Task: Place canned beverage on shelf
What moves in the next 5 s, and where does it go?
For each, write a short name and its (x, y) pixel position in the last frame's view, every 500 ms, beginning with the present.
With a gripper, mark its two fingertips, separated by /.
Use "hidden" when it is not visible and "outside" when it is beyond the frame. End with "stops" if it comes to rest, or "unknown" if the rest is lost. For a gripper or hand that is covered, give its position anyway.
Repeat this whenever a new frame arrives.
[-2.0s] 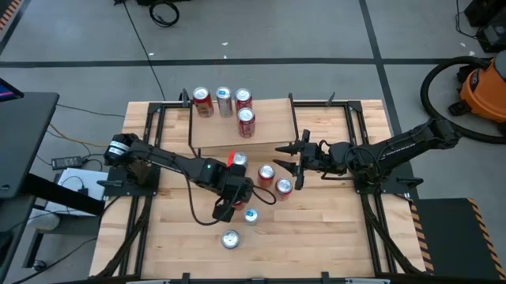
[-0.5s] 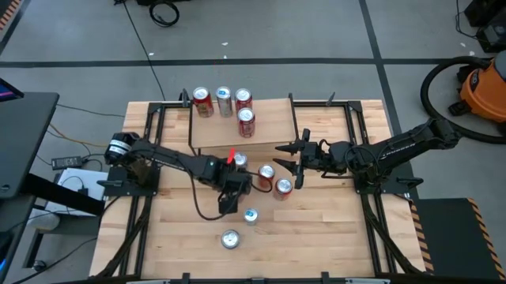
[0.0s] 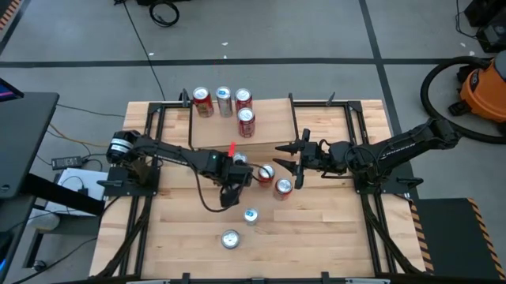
robot's left gripper: (230, 172)/(233, 192) (228, 172)/(235, 192) (235, 170)/(230, 191) (240, 173)/(229, 193) (241, 175)/(230, 193) (239, 176)/(231, 193) (238, 176)/(241, 191) (240, 176)/(234, 191) (238, 179)/(227, 191) (236, 182)/(223, 192) (232, 172)/(228, 186)

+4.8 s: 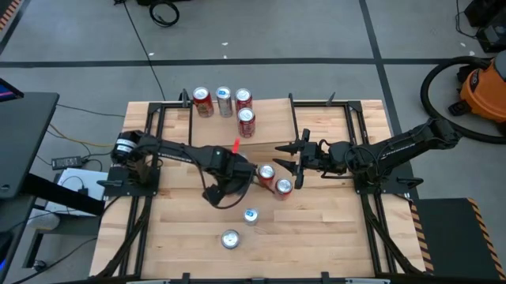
robot's left gripper: (234, 177)/(225, 190) (231, 167)/(236, 180) (237, 165)/(237, 183) (234, 168)/(227, 185) (234, 175)/(224, 191) (234, 173)/(223, 190) (230, 171)/(217, 188) (225, 171)/(213, 187) (223, 168)/(216, 184) (221, 166)/(215, 182) (220, 155)/(216, 173)

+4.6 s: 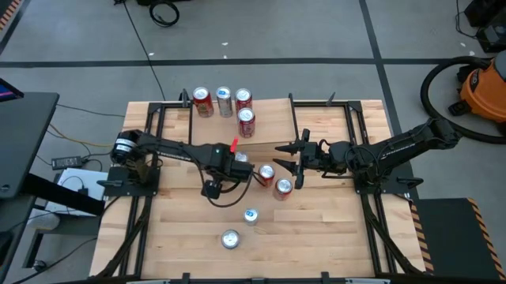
red soda can: hidden hidden hidden (209, 121) (211, 121) (206, 126) (200, 128) (204, 126) (206, 123) (206, 122) hidden
robot's left gripper: (222, 164)/(216, 181) (217, 150)/(214, 167) (201, 122)/(202, 141) (201, 107)/(204, 125) (203, 110)/(205, 127) (197, 115)/(199, 132) (191, 115)/(193, 132) (196, 112)/(197, 130) (200, 112)/(201, 129) (199, 106)/(200, 127) (196, 101)/(196, 123)

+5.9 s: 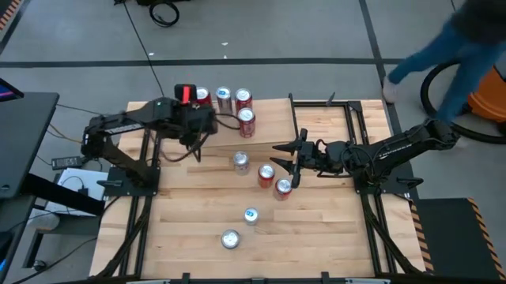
robot's left gripper: (195, 97)/(196, 119) (221, 148)/(220, 172) (230, 164)/(228, 186) (234, 180)/(229, 204) (233, 174)/(232, 202) (228, 167)/(229, 194) (216, 148)/(222, 172) (213, 140)/(222, 163) stops
robot's right gripper: (270, 158)/(272, 147) (270, 158)/(272, 147) (270, 161)/(272, 150) (260, 167)/(263, 157) (264, 178)/(264, 162) (263, 178)/(263, 159) (257, 162)/(259, 143) (252, 139)/(257, 121) (248, 142)/(253, 125) (257, 168)/(258, 150) (262, 181)/(264, 163)

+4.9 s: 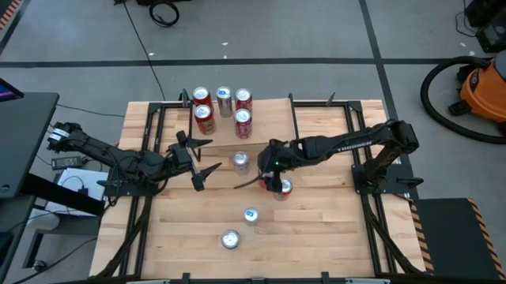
red soda can: (266, 176) (266, 176) (265, 175) (266, 171) (267, 168) (268, 163) (270, 151) (273, 132) (276, 122) stops
robot's right gripper: (260, 181)/(262, 163) (264, 182)/(266, 164) (264, 178)/(266, 165) (264, 175)/(267, 162) (265, 171)/(268, 158) (267, 164)/(270, 152) (272, 150)/(276, 138) (274, 129)/(280, 118) (277, 120)/(283, 109) (273, 118)/(280, 107) (272, 115)/(280, 102)

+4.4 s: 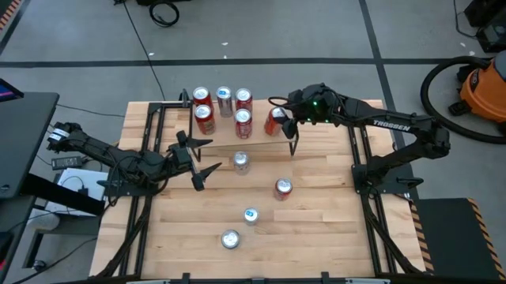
red soda can: (275, 121) (275, 121) (275, 121) (274, 120) (270, 116) (266, 113) (264, 109) (264, 107) (265, 102) stops
robot's right gripper: (273, 118)/(280, 107) (271, 114)/(279, 102) (281, 132)/(287, 117) (272, 127)/(282, 115) (266, 125)/(276, 113) (270, 121)/(281, 111) (265, 116)/(276, 107) (264, 113)/(275, 104) (265, 106)/(277, 98) (264, 118)/(274, 108) (264, 156)/(269, 143)

